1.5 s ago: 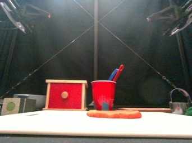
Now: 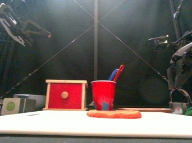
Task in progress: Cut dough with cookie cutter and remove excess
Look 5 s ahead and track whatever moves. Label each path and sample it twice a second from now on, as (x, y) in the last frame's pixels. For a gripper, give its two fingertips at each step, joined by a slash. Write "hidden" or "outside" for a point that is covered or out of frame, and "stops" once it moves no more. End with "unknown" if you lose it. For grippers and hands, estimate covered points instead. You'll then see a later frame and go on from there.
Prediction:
metal cookie cutter with handle: (180, 104) (166, 94) (151, 83) (136, 73) (121, 85) (117, 91) (113, 94) (112, 97) stops
left gripper: (50, 36)/(49, 37) (50, 37)/(49, 38) (50, 38)/(49, 39) (49, 39)/(48, 41) (48, 42)/(47, 43) (47, 44)/(46, 45) (46, 45)/(45, 47) (46, 46)/(45, 47) (46, 45)/(45, 47) (48, 41)/(47, 42) (64, 35)/(68, 43)
right gripper: (178, 88)/(171, 90) (163, 80)/(158, 81) (148, 71)/(145, 71) (133, 62)/(132, 61) (116, 76)/(115, 75) (112, 81)/(110, 80) (108, 84)/(106, 83) (109, 82)/(107, 81) (114, 64)/(112, 63) (126, 51)/(124, 49) (127, 64)/(126, 62)

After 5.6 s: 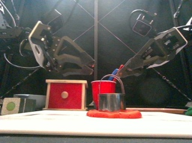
metal cookie cutter with handle: (112, 97) (112, 97) (112, 97) (112, 97) (112, 98) (113, 100) (114, 102) (114, 101) stops
left gripper: (94, 63)/(93, 72) (105, 75)/(99, 84) (110, 83)/(102, 87) (109, 90)/(104, 92) (109, 92)/(106, 94) (110, 94)/(107, 96) (111, 96)/(107, 98) (110, 92)/(107, 95) (111, 78)/(107, 83) (111, 64)/(106, 71) (107, 74)/(102, 80)
right gripper: (118, 76)/(117, 74) (114, 84)/(113, 83) (115, 90)/(114, 89) (114, 92)/(113, 91) (115, 93)/(113, 92) (116, 95)/(115, 94) (115, 98)/(114, 97) (117, 97)/(115, 96) (122, 98)/(116, 97) (128, 99)/(117, 97) (126, 95)/(115, 95)

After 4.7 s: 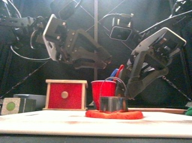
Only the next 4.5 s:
metal cookie cutter with handle: (114, 100) (114, 100) (114, 100) (113, 98) (113, 97) (130, 94) (149, 94) (153, 102) stops
left gripper: (111, 59)/(106, 66) (104, 83)/(100, 87) (96, 107)/(95, 109) (96, 108)/(95, 109) (97, 108)/(95, 110) (96, 109)/(94, 110) (95, 105)/(93, 106) (92, 86)/(90, 88) (82, 67)/(80, 70) (76, 55)/(74, 57)
right gripper: (130, 99)/(117, 97) (124, 93)/(114, 93) (118, 87)/(111, 90) (115, 87)/(110, 88) (111, 87)/(109, 86) (128, 86)/(126, 84) (148, 87)/(145, 86) (148, 87)/(145, 86) (144, 67)/(142, 66) (147, 55)/(145, 54)

